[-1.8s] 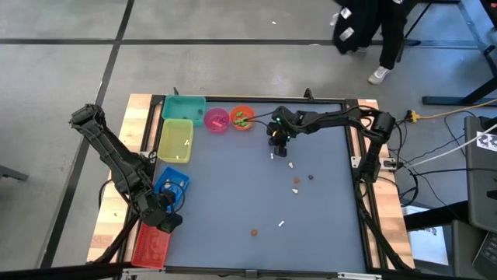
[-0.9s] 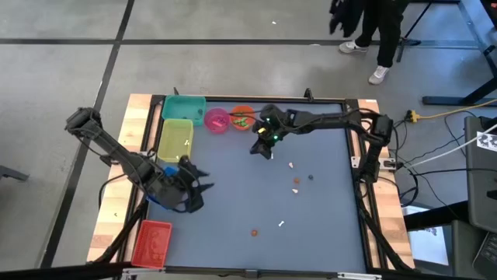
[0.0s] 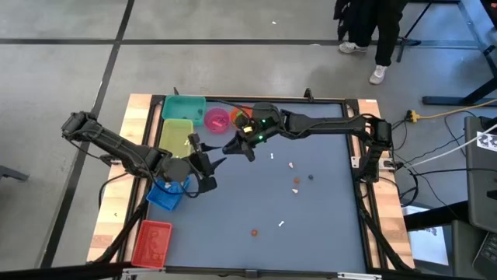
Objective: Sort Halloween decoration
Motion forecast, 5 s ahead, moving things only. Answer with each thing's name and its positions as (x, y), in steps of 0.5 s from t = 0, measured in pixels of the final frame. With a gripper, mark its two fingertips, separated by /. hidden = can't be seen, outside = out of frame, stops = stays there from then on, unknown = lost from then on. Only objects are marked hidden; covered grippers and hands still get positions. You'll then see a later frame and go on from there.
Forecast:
robot's left gripper: (224, 148)/(227, 158) (226, 147)/(229, 157) (226, 145)/(229, 155) (226, 147)/(228, 153) (227, 147)/(228, 153) (227, 148)/(228, 154) (226, 149)/(228, 155) (226, 160)/(228, 165) (199, 169)/(201, 173) (200, 169)/(204, 176) (197, 176)/(199, 183)
robot's right gripper: (224, 152)/(224, 150) (222, 150)/(222, 148) (222, 150)/(222, 148) (222, 150)/(222, 148) (222, 150)/(222, 148) (222, 152)/(222, 146) (230, 150)/(228, 145) (242, 153)/(238, 151) (250, 150)/(247, 144) stops

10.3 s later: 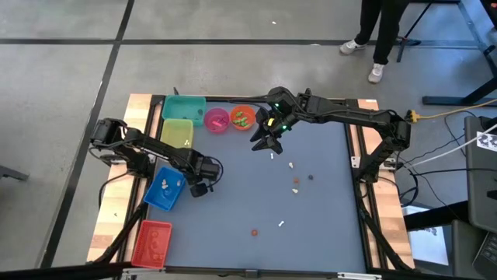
robot's left gripper: (195, 177)/(195, 179) (196, 177)/(197, 179) (207, 171)/(208, 173) (210, 143)/(211, 146) (199, 120)/(200, 121) (193, 104)/(195, 105) stops
robot's right gripper: (253, 149)/(251, 142) (253, 149)/(251, 142) (253, 149)/(252, 142) (264, 153)/(262, 145) (287, 149)/(286, 139) (287, 148)/(286, 138) (295, 153)/(295, 144) (298, 159)/(298, 149) (298, 181)/(297, 170) (299, 187)/(298, 177) (297, 184)/(296, 174)

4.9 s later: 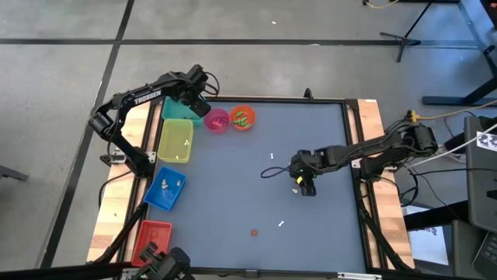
small orange pumpkin: (296, 180) (296, 180) hidden hidden hidden hidden (268, 165) (262, 150) (258, 143) stops
robot's left gripper: (192, 101)/(197, 105) (192, 101)/(197, 105) (193, 100)/(198, 105) (193, 99)/(198, 104) (193, 99)/(198, 104) (194, 100)/(199, 104) (215, 113)/(219, 118) (246, 130)/(250, 133) (256, 141)/(259, 145) stops
robot's right gripper: (297, 183)/(296, 173) (297, 185)/(296, 175) (296, 186)/(296, 176) (296, 183)/(296, 178) (296, 184)/(295, 179) (284, 183)/(283, 178) (266, 165)/(267, 159) (262, 150)/(264, 144) (256, 143)/(259, 138) stops

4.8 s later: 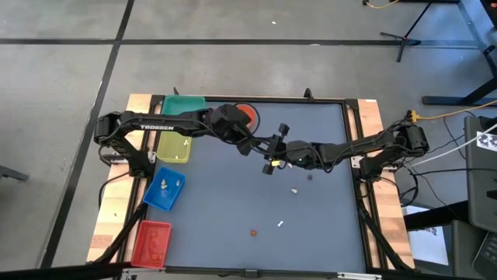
robot's left gripper: (258, 140)/(260, 144) (258, 142)/(259, 143) (258, 142)/(259, 143) (258, 140)/(259, 141) (232, 169)/(233, 170) (190, 222)/(191, 223) (158, 244)/(159, 246) (148, 247)/(150, 249) (150, 243)/(155, 251) (156, 240)/(162, 248) (183, 222)/(188, 230)
robot's right gripper: (255, 143)/(257, 138) (255, 143)/(257, 138) (254, 145)/(257, 139) (253, 149)/(257, 137) (267, 144)/(272, 131) (270, 146)/(275, 134) (272, 147)/(276, 135) (272, 147)/(276, 135) (272, 147)/(276, 135) (272, 148)/(277, 136) (275, 153)/(278, 141)

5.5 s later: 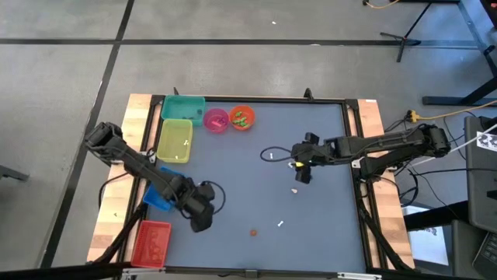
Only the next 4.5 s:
small white ghost: (290, 165) hidden hidden hidden hidden hidden hidden hidden (262, 169) (254, 169)
robot's left gripper: (199, 206)/(202, 215) (207, 195)/(210, 204) (208, 194)/(211, 203) (209, 195)/(212, 204) (209, 195)/(212, 204) (209, 195)/(212, 204) (210, 194)/(212, 203) (211, 192)/(213, 201) (218, 191)/(221, 201) (243, 180)/(243, 191)
robot's right gripper: (292, 164)/(295, 153) (290, 166)/(293, 155) (290, 166)/(292, 155) (291, 167)/(292, 157) (290, 166)/(291, 159) (289, 164)/(289, 160) (289, 164)/(289, 161) (286, 166)/(286, 164) (268, 171)/(268, 168) (254, 172)/(254, 170)

